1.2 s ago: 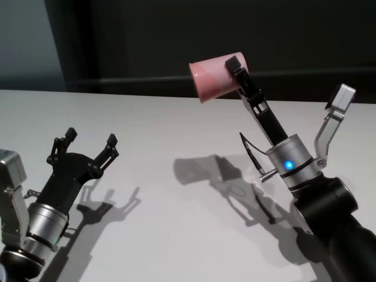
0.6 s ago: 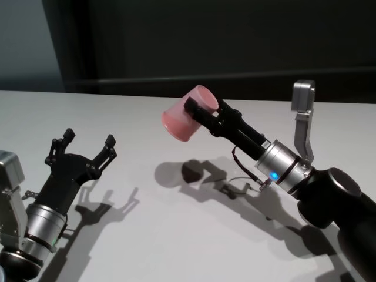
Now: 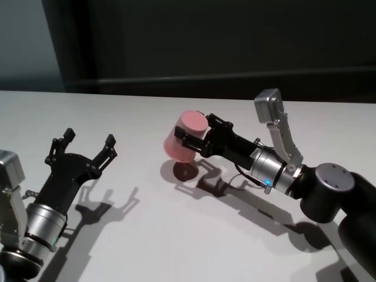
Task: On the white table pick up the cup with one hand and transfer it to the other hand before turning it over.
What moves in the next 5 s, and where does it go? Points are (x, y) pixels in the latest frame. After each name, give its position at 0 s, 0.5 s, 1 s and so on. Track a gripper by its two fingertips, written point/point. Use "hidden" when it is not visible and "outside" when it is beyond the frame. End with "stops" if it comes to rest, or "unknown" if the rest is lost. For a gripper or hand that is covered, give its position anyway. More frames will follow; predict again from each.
pink plastic cup: (185, 136) (193, 147) (192, 151) (192, 155) (191, 156) stops
robot's right gripper: (177, 127)/(194, 115) (180, 139)/(198, 125) (182, 144)/(199, 130) (179, 146)/(197, 132) (175, 143)/(197, 127) (179, 120)/(205, 102) (210, 99)/(242, 83) (240, 108)/(275, 94) (255, 121)/(291, 110) (260, 130)/(296, 120) (264, 134)/(300, 124)

